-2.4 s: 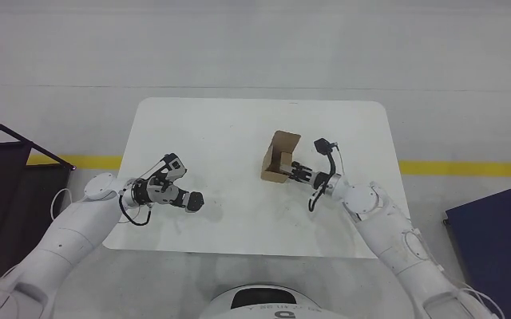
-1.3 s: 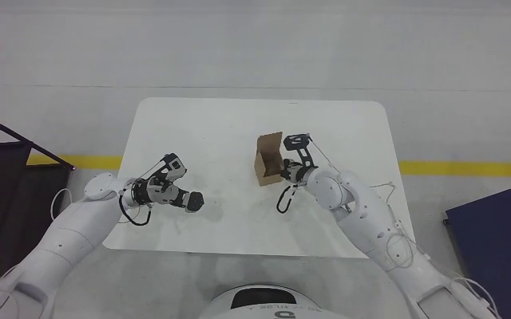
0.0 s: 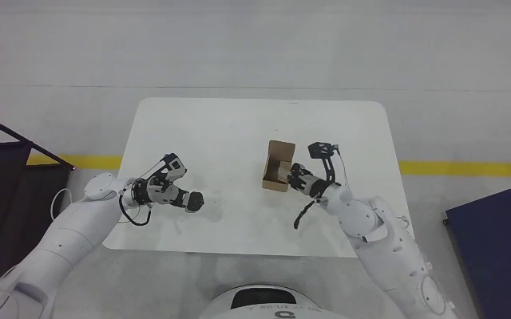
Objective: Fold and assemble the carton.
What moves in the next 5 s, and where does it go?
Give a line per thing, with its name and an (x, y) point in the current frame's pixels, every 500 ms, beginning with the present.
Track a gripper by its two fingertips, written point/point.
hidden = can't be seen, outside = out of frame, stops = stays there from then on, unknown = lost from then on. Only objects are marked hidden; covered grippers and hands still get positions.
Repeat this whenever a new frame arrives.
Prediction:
brown cardboard carton: (278, 167) (278, 166) (278, 166) (278, 166) (278, 166) (278, 166) (281, 164) (282, 166) (274, 163) (259, 158) (250, 156)
robot's left gripper: (204, 202)/(181, 169) (204, 202)/(181, 169) (213, 207)/(219, 189) (213, 207)/(220, 189) (233, 182)/(252, 173) (251, 175)/(267, 170) (258, 165)/(271, 162) (261, 168)/(277, 167) (264, 170)/(275, 169) (263, 169)/(263, 169) (244, 165)/(244, 165)
robot's right gripper: (277, 170)/(292, 169) (294, 158)/(308, 158) stops

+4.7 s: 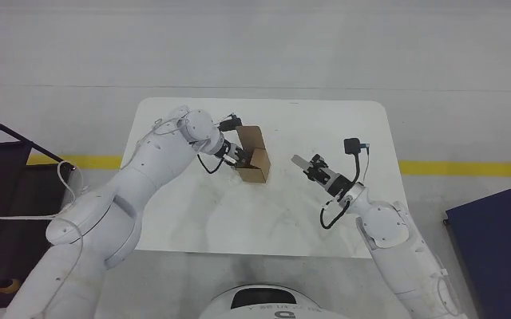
brown cardboard carton: (253, 156) (247, 162) (244, 173) (246, 175) (246, 175) (246, 175) (247, 175) stops
robot's left gripper: (248, 165)/(248, 165) (239, 176)/(239, 176) (228, 176)/(247, 177) (209, 166)/(235, 154) (200, 173)/(223, 157) (209, 171)/(233, 151) (217, 177)/(240, 158) (218, 181)/(240, 164) (216, 184)/(243, 170) stops
robot's right gripper: (294, 158)/(308, 158) (294, 158)/(308, 158) (294, 158)/(308, 158) (278, 162)/(291, 156) (266, 172)/(284, 157) (248, 222)/(273, 190) (247, 202)/(279, 177) (261, 176)/(299, 162) (258, 178)/(295, 164) (274, 165)/(312, 158) (266, 176)/(303, 163)

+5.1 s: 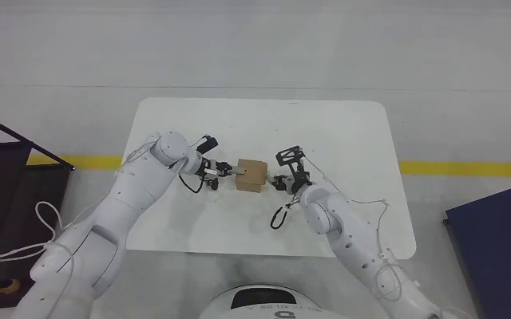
brown cardboard carton: (251, 175) (249, 175) (246, 172) (244, 170) (244, 170) (244, 170) (243, 169) (241, 166) (243, 170) (241, 172) (238, 174)
robot's left gripper: (216, 185)/(245, 172) (216, 186)/(245, 173) (215, 184)/(244, 171) (210, 172)/(233, 156) (218, 173)/(243, 161) (212, 161)/(250, 166) (223, 162)/(260, 169) (234, 161)/(252, 164) (240, 164)/(240, 164) (233, 173)/(234, 173) (216, 165)/(243, 168)
robot's right gripper: (263, 178)/(300, 164) (257, 183)/(293, 167) (256, 181)/(293, 165) (262, 169)/(299, 158) (253, 169)/(284, 162) (261, 161)/(290, 158) (275, 155)/(302, 155) (274, 156)/(301, 156) (273, 157)/(300, 156) (268, 160)/(297, 157) (268, 161)/(297, 158)

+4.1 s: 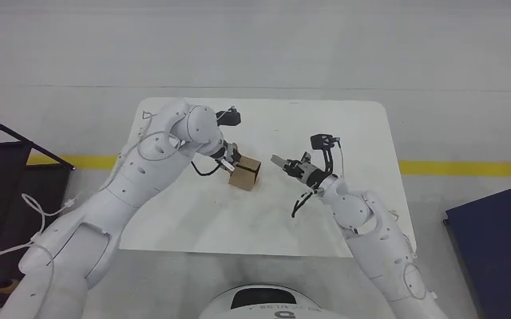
brown cardboard carton: (244, 171) (241, 172) (238, 174) (235, 175) (233, 177) (238, 182) (241, 176) (237, 175) (236, 175) (238, 175) (243, 176)
robot's left gripper: (237, 165)/(238, 165) (234, 173)/(235, 173) (213, 164)/(240, 166) (216, 166)/(231, 167) (224, 168)/(225, 168) (230, 174)/(230, 174) (236, 171)/(236, 171) (212, 162)/(242, 163) (187, 175)/(214, 168) (200, 177)/(224, 172) (206, 179)/(233, 175)
robot's right gripper: (272, 158)/(299, 157) (268, 160)/(297, 157) (267, 161)/(297, 158) (268, 161)/(297, 158) (268, 161)/(298, 158) (267, 162)/(296, 159) (265, 163)/(295, 159) (261, 167)/(289, 162) (248, 168)/(269, 164) (238, 174)/(259, 169) (234, 181)/(254, 174)

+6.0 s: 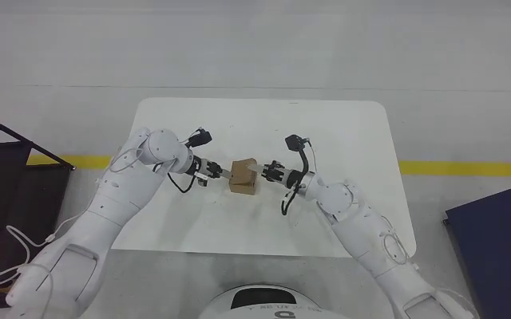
robot's left gripper: (210, 179)/(234, 175) (210, 179)/(234, 175) (215, 171)/(235, 163) (233, 169)/(241, 165) (236, 173)/(246, 169) stops
robot's right gripper: (250, 165)/(269, 167) (261, 167)/(276, 171) (261, 166)/(275, 169) (261, 161)/(273, 168) (257, 169)/(269, 175) (265, 168)/(275, 177) (262, 174)/(273, 182) (259, 175)/(271, 183) (259, 175)/(271, 183) (258, 177)/(270, 184) (256, 177)/(271, 186)

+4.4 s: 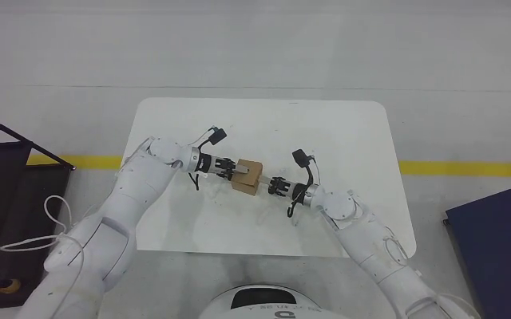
robot's left gripper: (237, 173)/(249, 170) (236, 174)/(249, 169) (236, 174)/(249, 170) (237, 177)/(250, 173) (237, 177)/(250, 173) (237, 177)/(250, 173) (237, 175)/(251, 172) (215, 153)/(226, 146) (184, 147)/(188, 140) stops
robot's right gripper: (258, 176)/(271, 184) (256, 177)/(271, 185) (255, 178)/(270, 186) (257, 178)/(273, 186) (257, 176)/(273, 184) (255, 174)/(269, 181) (256, 174)/(267, 180) (257, 165)/(271, 167) (241, 174)/(241, 174) stops

